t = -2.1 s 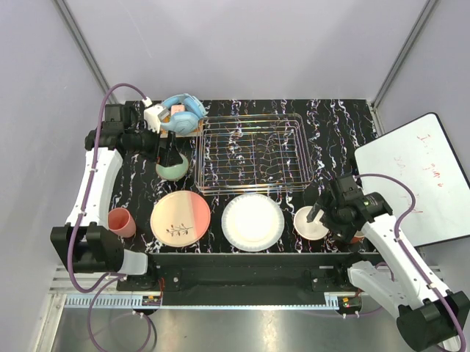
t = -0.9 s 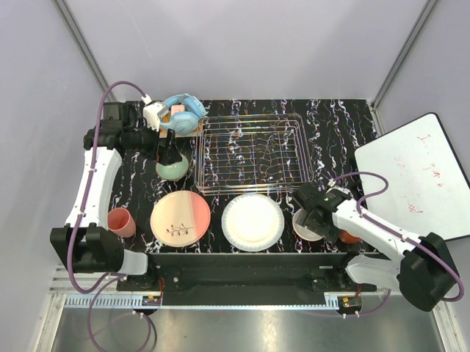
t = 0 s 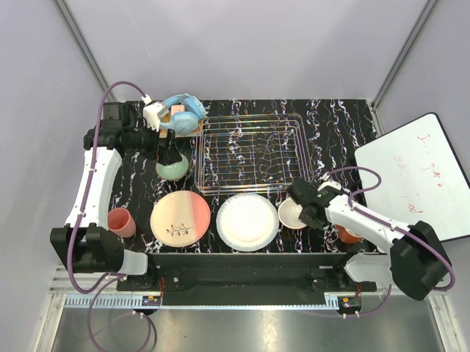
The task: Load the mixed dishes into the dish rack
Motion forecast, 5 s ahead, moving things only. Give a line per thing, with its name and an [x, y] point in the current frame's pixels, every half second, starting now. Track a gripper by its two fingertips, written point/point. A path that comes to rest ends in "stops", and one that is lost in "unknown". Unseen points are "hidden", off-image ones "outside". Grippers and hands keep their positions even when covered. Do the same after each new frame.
orange bowl with white interior: [295, 213] [283, 187] hidden [289, 114] [289, 118] hidden hidden hidden [289, 140] stops
robot's left gripper: [163, 149]/[182, 158] [163, 149]/[182, 158] [166, 150]/[184, 157] [165, 151]/[183, 159] [164, 152]/[182, 159] [164, 152]/[182, 159] [162, 152]/[181, 160] [158, 174]/[177, 184] [167, 170]/[184, 184] [168, 170]/[182, 182] [174, 176]/[179, 180]
robot's right gripper: [310, 222]/[310, 222] [300, 203]/[300, 203] [324, 139]/[324, 139] [307, 114]/[307, 114] [302, 119]/[302, 119] [305, 128]/[305, 128] [299, 142]/[311, 137] [286, 129]/[306, 128] [310, 134]/[331, 139] [321, 139]/[340, 145] [320, 142]/[338, 147]

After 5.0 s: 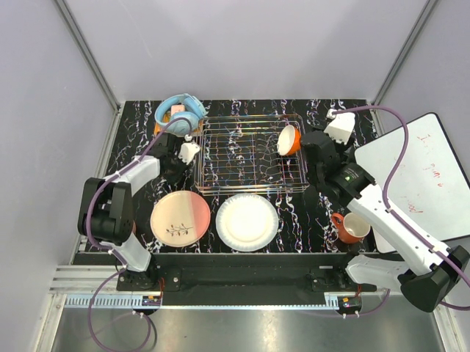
pale green bowl: hidden [166, 167] [208, 118] [283, 144] [299, 156] [298, 161] [297, 165] [295, 171] stops
robot's left gripper: [173, 176]/[179, 181] [173, 176]/[173, 176] [217, 137]/[217, 137] [286, 145]/[286, 145] [303, 152]/[303, 152] [302, 156]/[302, 156] [298, 162]/[299, 161] [289, 169]/[301, 156] [281, 147]/[293, 142] [205, 159]/[219, 173] [191, 163]/[207, 174]
robot's right gripper: [320, 142]/[338, 147] [320, 148]/[338, 152] [336, 159]/[351, 166] [348, 164]/[363, 174] [348, 169]/[363, 178] [348, 170]/[362, 179] [349, 173]/[364, 181] [348, 176]/[364, 186] [330, 180]/[349, 188] [281, 198]/[298, 202] [271, 213]/[285, 216]

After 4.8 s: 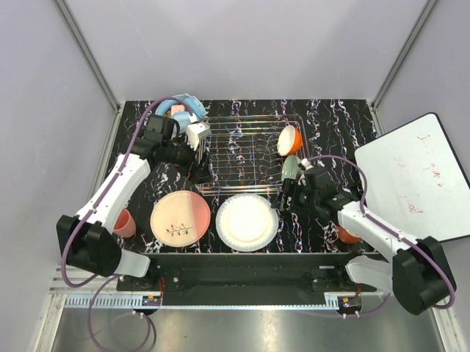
white plate: [247, 222] [247, 222] [245, 223] [240, 225] [242, 226] [249, 221] [256, 216] [265, 151] hidden hidden hidden
robot's left gripper: [198, 166]/[213, 180] [192, 162]/[207, 173] [191, 162]/[207, 172] [192, 159]/[208, 169] [193, 156]/[208, 166] [188, 145]/[205, 155] [188, 152]/[205, 160] [189, 154]/[206, 162] [196, 159]/[207, 167] [198, 164]/[205, 171] [198, 166]/[203, 172]
robot's right gripper: [272, 206]/[287, 209] [268, 217]/[282, 219] [258, 215]/[269, 216] [259, 221]/[264, 221] [260, 227]/[266, 227] [263, 207]/[263, 207] [267, 198]/[267, 198] [277, 135]/[277, 135] [276, 118]/[276, 118] [264, 104]/[264, 104] [266, 106]/[266, 106]

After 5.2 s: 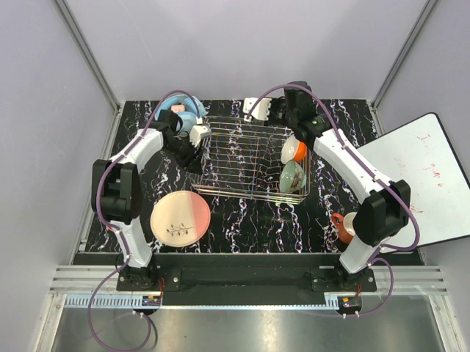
pale green bowl: [292, 177] [292, 186] stops
robot's left gripper: [197, 168]/[202, 174] [194, 167]/[204, 180] [195, 161]/[206, 172] [195, 160]/[207, 171] [196, 151]/[209, 162] stops
robot's right gripper: [271, 105]/[271, 105] [272, 113]/[272, 113] [276, 110]/[276, 110] [280, 122]/[280, 122] [277, 125]/[277, 125] [275, 122]/[275, 122] [276, 122]/[276, 122] [279, 120]/[279, 120] [278, 125]/[278, 125] [277, 128]/[277, 128] [276, 130]/[277, 127]

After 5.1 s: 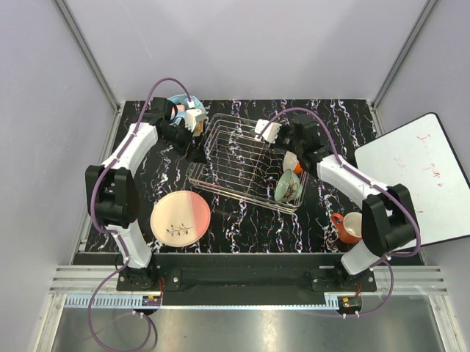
robot's left gripper: [194, 152]/[207, 162] [194, 156]/[206, 166] [193, 162]/[206, 172] [192, 167]/[205, 177] [191, 168]/[204, 178] [189, 168]/[202, 180] [189, 172]/[202, 185] [189, 175]/[203, 188] [162, 158]/[180, 174] [153, 195]/[168, 205] [156, 194]/[169, 204]
robot's right gripper: [276, 133]/[278, 127] [280, 135]/[293, 112] [322, 122]/[350, 120] [321, 139]/[344, 145] [312, 146]/[335, 152] [314, 142]/[336, 149] [309, 136]/[330, 143] [308, 134]/[328, 142] [335, 106]/[358, 118] [273, 157]/[297, 154] [256, 185]/[276, 176]

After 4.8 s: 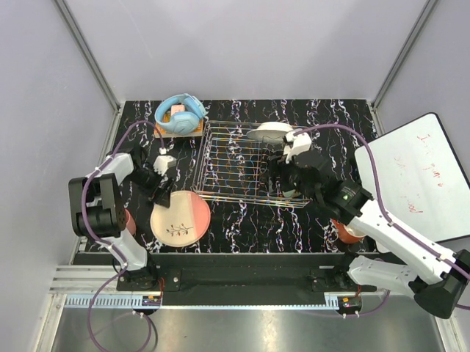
cream and pink plate with twig motif: [180, 219] [180, 219] [180, 219] [181, 220] [184, 224] [186, 226] [188, 226] [187, 229] [188, 232] [198, 227] [212, 195]
robot's left gripper: [155, 195]/[169, 205] [157, 195]/[167, 202] [164, 196]/[171, 204] [167, 199]/[168, 200] [167, 205]/[167, 205] [171, 203]/[171, 203] [176, 200]/[176, 200] [178, 201]/[178, 201] [178, 201]/[179, 203] [161, 141]/[179, 153] [171, 146]/[188, 151]
robot's right gripper: [262, 175]/[282, 169] [252, 193]/[271, 183] [252, 201]/[270, 190] [250, 206]/[269, 195] [235, 220]/[251, 205] [223, 227]/[236, 210] [207, 228]/[215, 211] [209, 222]/[211, 217] [211, 222]/[211, 222] [215, 222]/[215, 222] [235, 186]/[235, 186]

